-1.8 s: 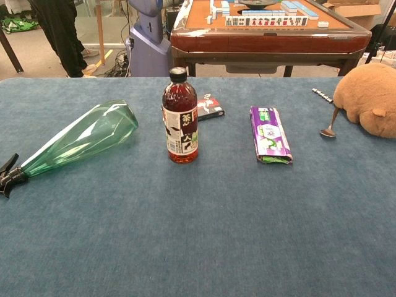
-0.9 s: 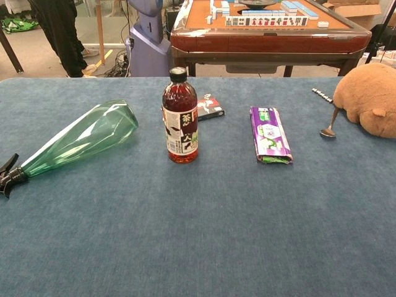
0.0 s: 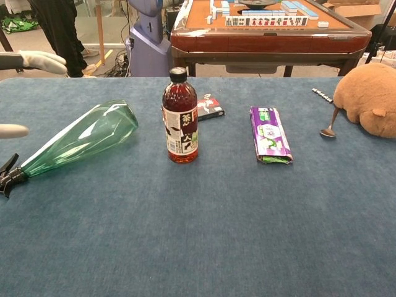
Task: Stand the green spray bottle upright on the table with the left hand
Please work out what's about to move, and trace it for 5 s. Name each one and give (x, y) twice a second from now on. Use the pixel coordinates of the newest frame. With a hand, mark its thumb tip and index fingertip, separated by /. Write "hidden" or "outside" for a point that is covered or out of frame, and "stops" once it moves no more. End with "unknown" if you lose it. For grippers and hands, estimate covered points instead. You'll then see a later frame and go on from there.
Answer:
green spray bottle: (75, 141) (75, 141) (75, 141) (72, 139) (43, 145) (26, 148) (20, 152) stops
left robot hand: (28, 131)/(66, 71) (82, 134)/(112, 99) (119, 137)/(139, 117) (126, 135)/(134, 118) (99, 125)/(97, 113) (76, 115)/(65, 107) (62, 112)/(55, 100) (23, 121)/(59, 93) (0, 138)/(56, 99) (0, 163)/(46, 122) (0, 181)/(48, 142)

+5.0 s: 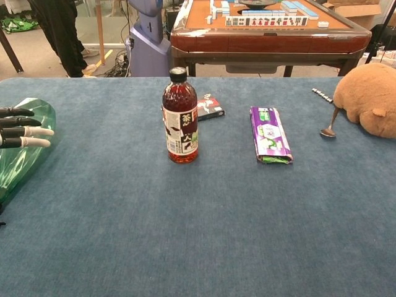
green spray bottle: (20, 152) (37, 157) (47, 154) (47, 154) (46, 155) (48, 136) (60, 105) (78, 86) (86, 97) (80, 96) (67, 99)
left robot hand: (0, 183)/(49, 144) (26, 180)/(89, 141) (40, 168)/(93, 133) (40, 170)/(77, 143) (36, 174)/(65, 153) (49, 157)/(70, 131) (65, 110)/(78, 77) (75, 77)/(76, 53) (87, 93)/(84, 67) (83, 104)/(81, 70) (70, 104)/(72, 58)

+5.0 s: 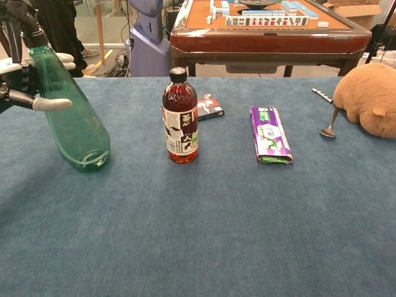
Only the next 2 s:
left robot hand: (71, 103)/(74, 59) (54, 106)/(53, 55) (43, 108)/(41, 52) outside outside

